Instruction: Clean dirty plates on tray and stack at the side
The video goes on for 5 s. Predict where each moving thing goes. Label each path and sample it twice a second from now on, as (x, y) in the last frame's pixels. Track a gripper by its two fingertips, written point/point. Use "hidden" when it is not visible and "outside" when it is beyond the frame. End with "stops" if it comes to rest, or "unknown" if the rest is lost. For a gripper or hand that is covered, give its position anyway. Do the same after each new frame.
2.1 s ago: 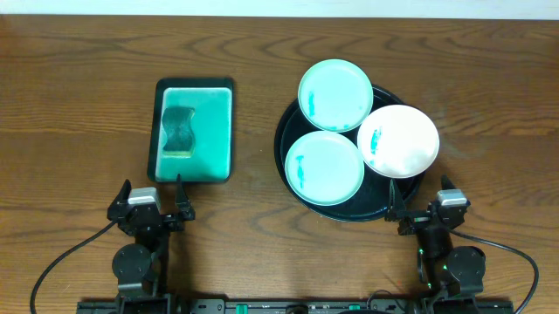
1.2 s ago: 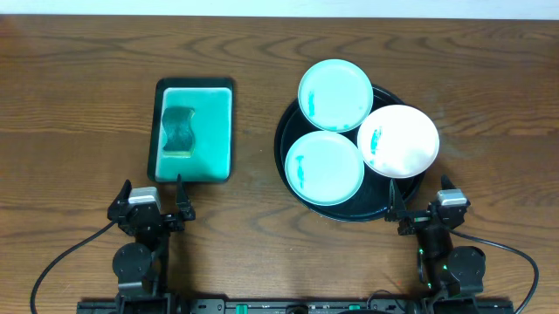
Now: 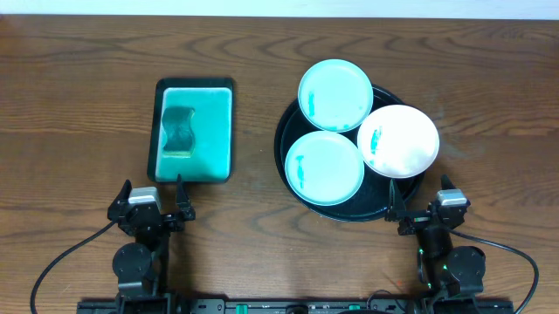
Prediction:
green and yellow sponge: (178, 132) (178, 132) (178, 132) (178, 132) (178, 132) (178, 132) (178, 132) (178, 132) (181, 129) (181, 120) (172, 90)
robot's left gripper: (132, 183)/(178, 177) (165, 178)/(202, 178) (154, 155)/(198, 171) (167, 113)/(207, 107) (158, 127)/(196, 109) (168, 136)/(203, 121) (163, 136)/(197, 125) (170, 134)/(189, 128) (179, 134)/(184, 132) (181, 119)/(183, 119) (170, 91)/(173, 90)

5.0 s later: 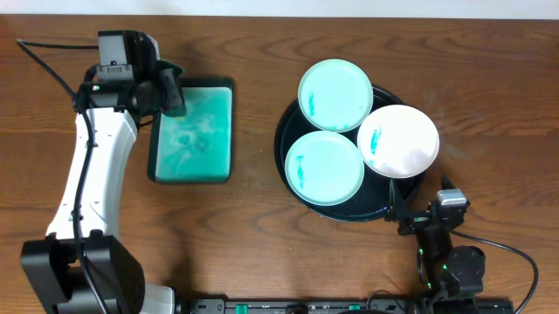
green and yellow sponge: (172, 90) (188, 123) (182, 115) (181, 117) (182, 121) (183, 100) (186, 112) (227, 122) (302, 152) (324, 161) (331, 165)
robot's left gripper: (170, 91)/(173, 90) (193, 118)/(195, 117) (176, 95)/(178, 94) (177, 108)/(179, 107) (185, 132)/(187, 131) (181, 103)/(184, 101) (185, 121)/(187, 120) (224, 108)/(227, 106) (308, 156)/(310, 156) (328, 168)/(334, 167) (303, 139)/(330, 130)

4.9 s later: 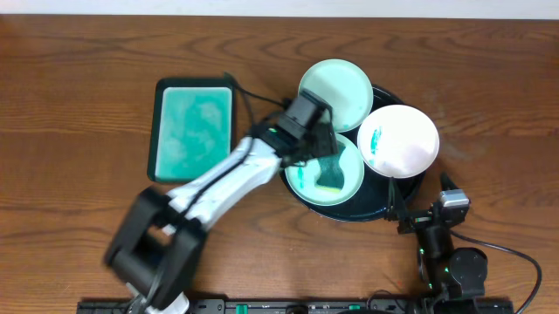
robot's left gripper: (309, 149)/(335, 141) (274, 135)/(303, 128) (272, 138)/(302, 133) (272, 138)/(302, 133) (268, 137)/(300, 131) (266, 137)/(299, 132) (280, 147)/(312, 143) (314, 162)/(340, 162) (319, 164)/(339, 163) (318, 162)/(338, 163) (320, 164)/(333, 163)
robot's right gripper: (393, 178)/(440, 173) (396, 179)/(445, 158) (359, 141)/(394, 120) (355, 155)/(363, 155) (356, 177)/(368, 179) (354, 169)/(365, 170) (359, 162)/(361, 161) stops

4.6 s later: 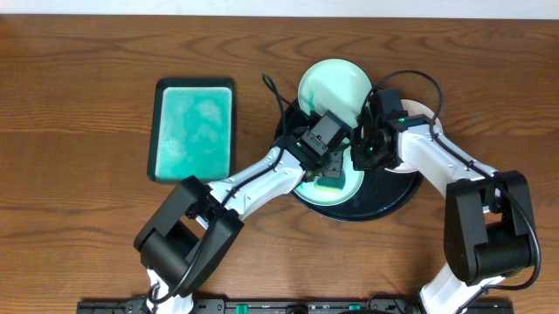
green and yellow sponge: (331, 166) (322, 161) (313, 156) (312, 155) (318, 166) (315, 168) (316, 168) (315, 167) (307, 157) (311, 157) (315, 158)
mint green plate: (335, 95) (338, 95) (340, 95) (341, 95) (341, 95) (341, 95) (341, 95) (341, 95) (346, 95) stops
white plate: (403, 136) (403, 138) (403, 140) (404, 142) (404, 142) (404, 142) (404, 142) (404, 142) (402, 148) stops
robot's left gripper: (318, 160)/(337, 162) (322, 164)/(329, 164) (297, 158)/(301, 158) (307, 148)/(311, 148) (307, 167)/(323, 165) (291, 153)/(315, 153) (301, 171)/(322, 172) (309, 169)/(310, 169) (286, 159)/(288, 159) (311, 148)/(313, 148) (305, 159)/(306, 159)

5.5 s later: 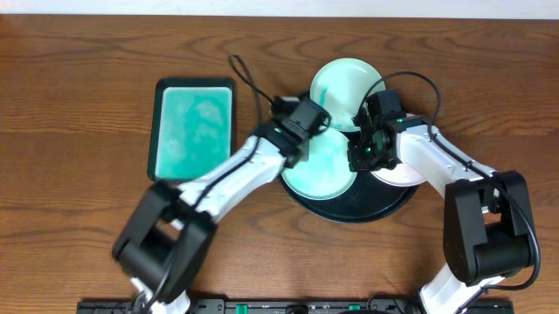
green and yellow sponge: (298, 143) (256, 131) (200, 137) (186, 142) (180, 142) stops
mint green plate: (319, 163) (321, 158) (328, 144) (338, 131) (346, 122) (343, 122) (394, 96) (471, 102) (487, 120) (480, 127) (478, 128)
robot's left gripper: (281, 140)/(283, 140) (234, 124)/(236, 123) (180, 135)/(182, 134) (166, 143)/(168, 142) stops
robot's right gripper: (356, 163)/(356, 163) (356, 152)/(356, 152) (367, 132)/(367, 132) (357, 113)/(357, 113) (354, 103)/(354, 103) (357, 118)/(357, 118) (414, 98)/(414, 98) (523, 132)/(523, 132) (518, 141)/(520, 144) (513, 100)/(526, 113) (412, 54)/(434, 53)

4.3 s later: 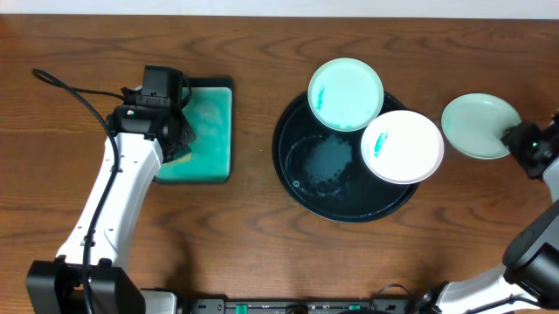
green and yellow sponge: (179, 139) (179, 139) (179, 139) (179, 139) (181, 139) (185, 139) (190, 139) (229, 140) (277, 141) (296, 143) (296, 146)
mint green plate: (346, 94) (346, 94) (346, 94) (346, 94) (341, 101) (329, 120) (317, 138) (315, 144) (316, 148) stops
robot's left gripper: (163, 140)/(165, 139) (164, 140)/(165, 139) (164, 140)/(165, 139) (164, 140)/(165, 139) (164, 140)/(165, 139) (174, 137)/(176, 137) (179, 138)/(181, 137) (209, 137)/(211, 136) (280, 136)/(282, 136) (303, 138)/(305, 137) (288, 151)/(290, 151)
robot's right gripper: (509, 129)/(522, 145) (452, 55)/(474, 59) (376, 86)/(398, 84) (374, 87)/(390, 85) (376, 93)/(377, 93) (356, 119)/(356, 119) (340, 136)/(351, 133) (346, 137)/(346, 137) (348, 139)/(348, 139) (352, 144)/(352, 144) (352, 143)/(352, 143)

